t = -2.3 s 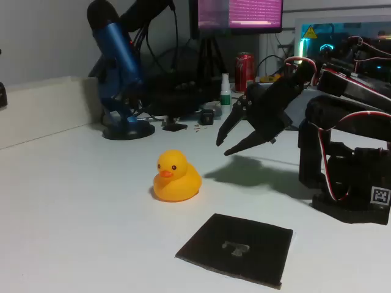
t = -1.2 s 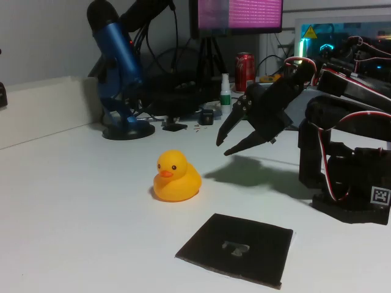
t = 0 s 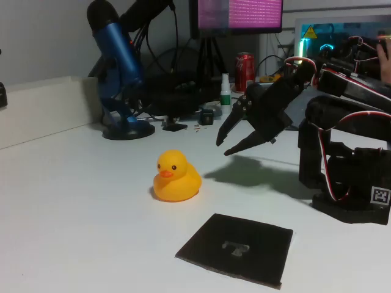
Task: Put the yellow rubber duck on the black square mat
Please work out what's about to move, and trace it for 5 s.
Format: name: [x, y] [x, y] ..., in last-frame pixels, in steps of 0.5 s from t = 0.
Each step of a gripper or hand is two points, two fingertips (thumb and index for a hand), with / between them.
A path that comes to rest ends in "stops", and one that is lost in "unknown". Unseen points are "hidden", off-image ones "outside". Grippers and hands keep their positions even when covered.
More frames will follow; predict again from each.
human hand on the left: outside outside [309, 54]/[298, 48] [308, 57]/[297, 52] [309, 56]/[294, 54] [312, 52]/[292, 52] [309, 59]/[293, 52] [315, 55]/[295, 52] [318, 48]/[298, 52] [315, 51]/[296, 58] [309, 51]/[292, 58]
human hand on the right: [379, 45]/[388, 40] [375, 33]/[386, 23] [363, 41]/[370, 32] outside outside outside [371, 74]/[359, 78] [374, 74]/[360, 84] [375, 76]/[358, 89] stops
gripper: [223, 152]/[219, 148] [226, 152]/[221, 147] [203, 113]/[199, 108] [203, 140]/[197, 137] [203, 142]/[188, 134] [196, 142]/[170, 128] [196, 142]/[170, 128] [190, 143]/[163, 129] [211, 135]/[180, 132] [213, 135]/[183, 135] [213, 146]/[184, 148]

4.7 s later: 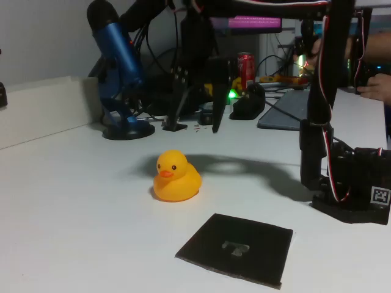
human hand on the left: [313, 51]/[295, 57] [305, 51]/[289, 59] [304, 57]/[289, 65] [304, 62]/[289, 70] stops
gripper: [211, 135]/[181, 135] [201, 141]/[172, 142] [198, 151]/[169, 154] [200, 167]/[171, 173] [200, 167]/[171, 173] [201, 167]/[171, 173] [201, 167]/[171, 174] [200, 173]/[169, 181] [200, 174]/[169, 182] [201, 170]/[171, 177] [201, 170]/[171, 177]

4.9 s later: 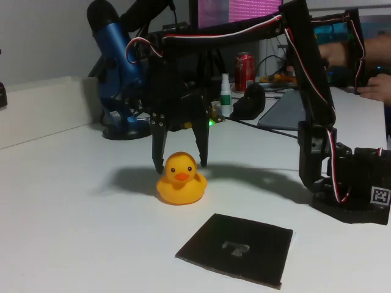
yellow rubber duck: [181, 181] [181, 181] [181, 181] [181, 181] [187, 181] [176, 160] [194, 173] [219, 194] [234, 204] [241, 213] [243, 217]
human hand on the left: [305, 62]/[290, 69] [305, 63]/[290, 70] [305, 63]/[290, 70] [305, 63]/[290, 70] [305, 63]/[293, 70] [307, 48]/[294, 54] outside outside outside outside outside
gripper: [201, 170]/[171, 177] [201, 168]/[172, 175] [201, 168]/[172, 175] [201, 169]/[171, 176] [201, 169]/[183, 174] [191, 155]/[173, 157] [185, 153]/[164, 154] [242, 176]/[224, 186] [259, 183]/[243, 195] [264, 187]/[232, 215] [247, 173]/[210, 195]

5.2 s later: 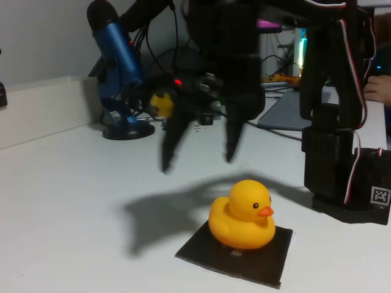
human hand on the left: outside outside outside [314, 27]/[300, 24] [322, 30]/[306, 21] [320, 51]/[305, 45] [324, 70]/[309, 71] outside outside outside outside
human hand on the right: [378, 78]/[364, 90] [371, 65]/[364, 65] [365, 51]/[365, 41] [362, 40]/[367, 23] [367, 41]/[375, 33] [376, 43]/[382, 31] [379, 48]/[388, 31] outside outside outside outside
gripper: [229, 164]/[188, 180] [169, 103]/[133, 96] [186, 92]/[159, 83] [189, 64]/[164, 49] [226, 44]/[201, 22] [215, 118]/[192, 96] [214, 138]/[199, 119] [216, 146]/[211, 140] stops

